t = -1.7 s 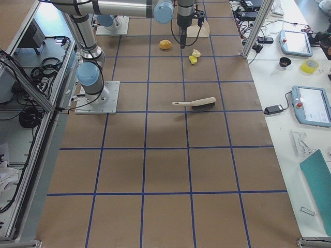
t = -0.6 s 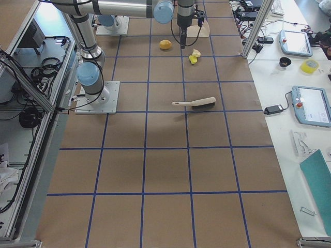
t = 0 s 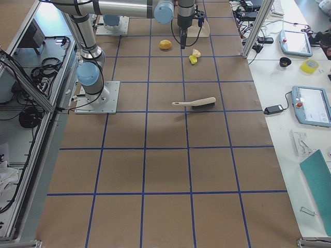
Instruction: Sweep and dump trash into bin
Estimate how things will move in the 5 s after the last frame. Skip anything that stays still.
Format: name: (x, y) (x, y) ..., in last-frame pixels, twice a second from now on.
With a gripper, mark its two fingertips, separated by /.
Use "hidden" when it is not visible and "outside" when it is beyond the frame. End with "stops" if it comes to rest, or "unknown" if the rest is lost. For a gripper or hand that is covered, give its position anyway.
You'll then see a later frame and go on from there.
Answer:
robot's left gripper: outside outside outside outside outside (196, 1)/(206, 0) (194, 4)/(204, 4) (190, 6)/(200, 7) (189, 6)/(199, 7) (189, 8)/(198, 10) (192, 10)/(196, 11)
robot's right gripper: (184, 39)/(183, 49) (185, 41)/(185, 52) (186, 55)/(188, 67) (186, 69)/(190, 81) (179, 84)/(184, 95) (177, 91)/(183, 102) (179, 94)/(184, 105) (179, 96)/(183, 107) (180, 98)/(184, 108) stops

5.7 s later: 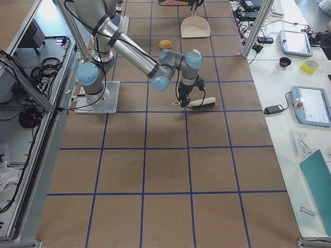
beige hand brush with black bristles: (198, 103) (198, 103) (198, 103) (198, 103) (199, 102) (200, 101) (201, 96) (202, 85) (204, 74) (204, 66) (200, 63)
beige dustpan: (195, 26) (195, 29) (195, 31) (195, 33) (195, 36) (195, 38) (195, 40) stops
robot's left gripper: (192, 10)/(196, 11) (194, 8)/(198, 9) (196, 11)/(199, 12) (195, 14)/(199, 14) (194, 17)/(198, 17) (196, 19)/(199, 20) (196, 21)/(200, 22) stops
robot's right gripper: (180, 101)/(182, 108) (180, 102)/(182, 107) (180, 102)/(182, 107) (180, 102)/(181, 107) (180, 103)/(181, 107) (181, 103)/(182, 106) (184, 97)/(185, 100) (189, 80)/(190, 82) (190, 69)/(190, 72) (187, 64)/(187, 66) (184, 62)/(184, 64)

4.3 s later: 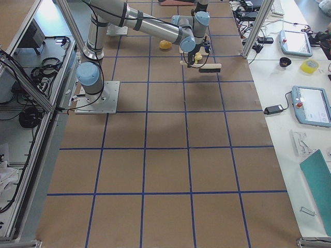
beige hand brush with black bristles: (205, 67) (201, 64) (198, 60) (196, 58) (195, 55) (194, 53) (196, 50) (199, 47) (202, 51) (205, 55) (208, 60)
beige dustpan: (195, 42) (196, 42) (196, 43) (196, 43) (196, 44) (195, 45) (195, 46) (195, 47) (196, 41) (197, 35) (198, 29)
yellow sponge piece: (194, 60) (195, 58) (195, 56) (195, 53) (196, 51) (196, 48) (196, 49) (195, 50) hidden hidden hidden
pale bread chunk: (198, 56) (198, 56) (198, 55) (199, 54) (200, 51) (200, 48) (200, 49) (199, 50) hidden hidden hidden
robot's left gripper: (196, 23)/(200, 23) (196, 23)/(200, 23) (196, 22)/(200, 23) (196, 22)/(200, 23) (197, 23)/(201, 24) (197, 25)/(201, 26) (197, 27)/(201, 27) (196, 29)/(200, 30) (195, 29)/(199, 30) (195, 22)/(199, 23) (194, 12)/(198, 12)
robot's right gripper: (188, 65)/(189, 68) (185, 62)/(185, 64) (182, 59)/(182, 61) (181, 54)/(181, 57) (180, 52)/(179, 55) (179, 49)/(179, 52) (180, 46)/(180, 49) (183, 43)/(183, 46) (184, 45)/(184, 47) (187, 49)/(187, 51) (191, 58)/(191, 60)

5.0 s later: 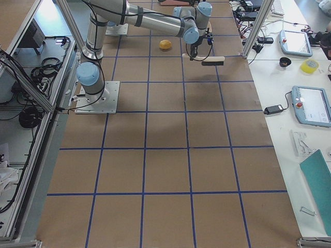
beige hand brush with black bristles: (208, 60) (197, 59) (186, 58) (179, 54) (171, 50) (166, 47) (164, 45) (162, 43) (163, 41) (166, 39) (170, 38)
beige dustpan: (198, 29) (189, 27) (180, 25) (176, 27) (172, 29) (170, 31) (170, 33) (171, 35) (171, 36) stops
robot's left gripper: (193, 11)/(198, 11) (186, 5)/(190, 5) (179, 8)/(183, 9) (174, 9)/(178, 10) (169, 11)/(173, 11) (170, 13)/(174, 14) (171, 15)/(175, 16) (171, 17)/(175, 18) (172, 20)/(176, 21) (173, 25)/(176, 26) (172, 26)/(176, 26)
robot's right gripper: (191, 58)/(191, 61) (187, 60)/(188, 62) (170, 55)/(170, 58) (160, 46)/(160, 49) (153, 45)/(153, 47) (151, 43)/(150, 45) (149, 41)/(148, 44) (148, 37)/(147, 39) (151, 33)/(150, 35) (154, 28)/(153, 31) (155, 31)/(154, 33)

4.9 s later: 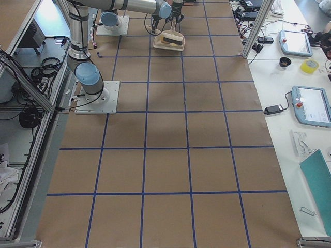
beige hand brush with black bristles: (169, 37) (177, 41) (186, 46) (196, 57) (204, 72) (207, 84) (207, 92) (206, 98) (205, 100) stops
beige dustpan: (169, 39) (172, 32) (175, 24) (179, 14) (183, 5) (185, 2) hidden hidden hidden hidden hidden
robot's left gripper: (172, 26)/(176, 27) (175, 21)/(179, 22) (178, 13)/(182, 13) (180, 2)/(184, 2) outside outside outside outside outside outside outside
robot's right gripper: (155, 31)/(154, 33) (157, 31)/(156, 33) (167, 39)/(166, 41) (179, 54)/(179, 57) (187, 70)/(187, 73) (189, 83)/(190, 86) (190, 92)/(191, 95) (189, 95)/(189, 99) (186, 99)/(186, 102) stops

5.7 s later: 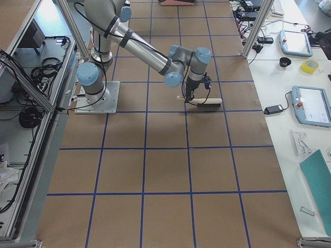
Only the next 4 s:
robot's right gripper: (186, 100)/(186, 103) (187, 100)/(187, 103) (187, 99)/(187, 103) (194, 91)/(194, 98) (200, 74)/(202, 85) (195, 58)/(197, 69) (194, 53)/(196, 64) (190, 50)/(191, 60) (185, 45)/(186, 55)

